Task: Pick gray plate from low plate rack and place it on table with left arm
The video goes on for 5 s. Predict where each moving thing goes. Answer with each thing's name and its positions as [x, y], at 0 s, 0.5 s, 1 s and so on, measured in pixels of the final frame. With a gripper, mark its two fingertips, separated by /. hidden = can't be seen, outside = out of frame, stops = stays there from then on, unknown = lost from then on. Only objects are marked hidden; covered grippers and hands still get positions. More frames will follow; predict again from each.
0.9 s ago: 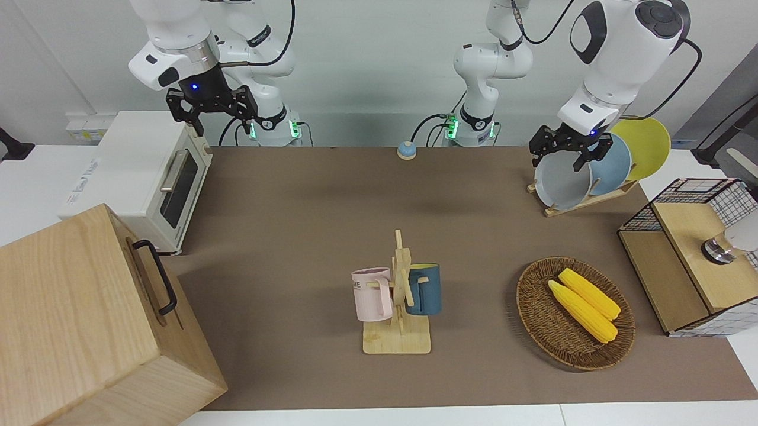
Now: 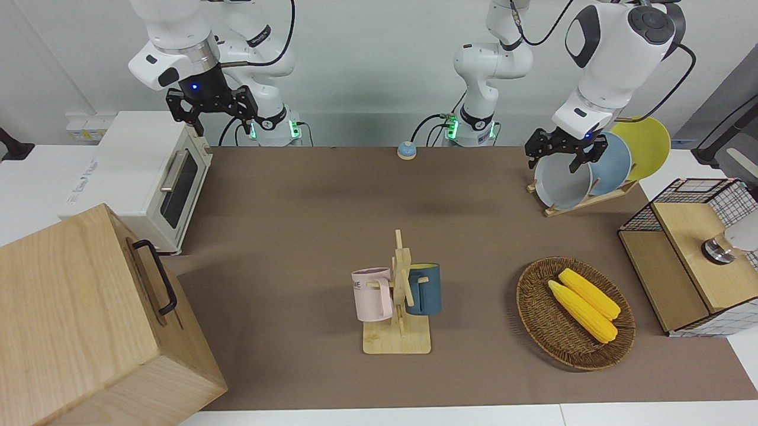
gray plate: [564, 178] [564, 178] [564, 178] [564, 178] [564, 178] [564, 178] [564, 178] [563, 177] [563, 177] [566, 170] [576, 153]
robot's left gripper: [532, 166]/[570, 169] [564, 162]/[603, 165] [585, 151]/[623, 155] [583, 150]/[619, 153] [575, 159]/[609, 162] [570, 164]/[602, 166] [567, 167]/[598, 169] [575, 171]/[583, 171] [575, 171]/[580, 171] [577, 166]/[582, 167] [590, 148]/[594, 148]

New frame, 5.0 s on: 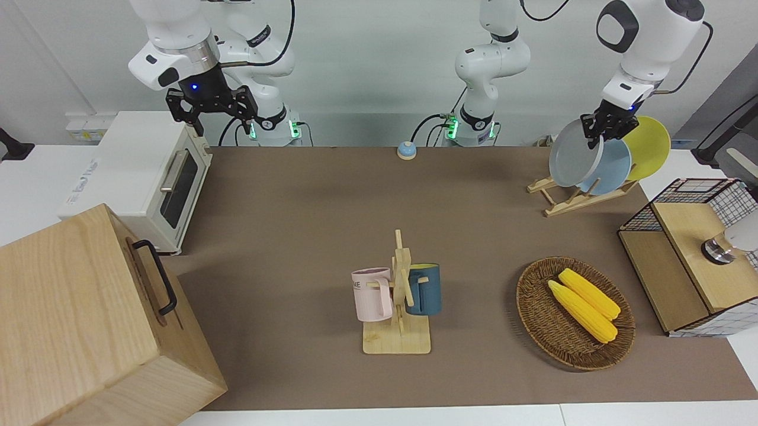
gray plate: [576, 153] [548, 151] [521, 152] [504, 163] [493, 175] [486, 184] [485, 188] [484, 191] [482, 197] stops
robot's left gripper: [590, 148]/[594, 148] [567, 135]/[571, 135] [537, 148]/[539, 148] [515, 164]/[517, 164] [505, 178]/[507, 179] [500, 189]/[502, 190] [500, 190]/[502, 191] [497, 189]/[506, 194] [503, 184]/[519, 193] [511, 173]/[536, 180] [524, 161]/[557, 164]

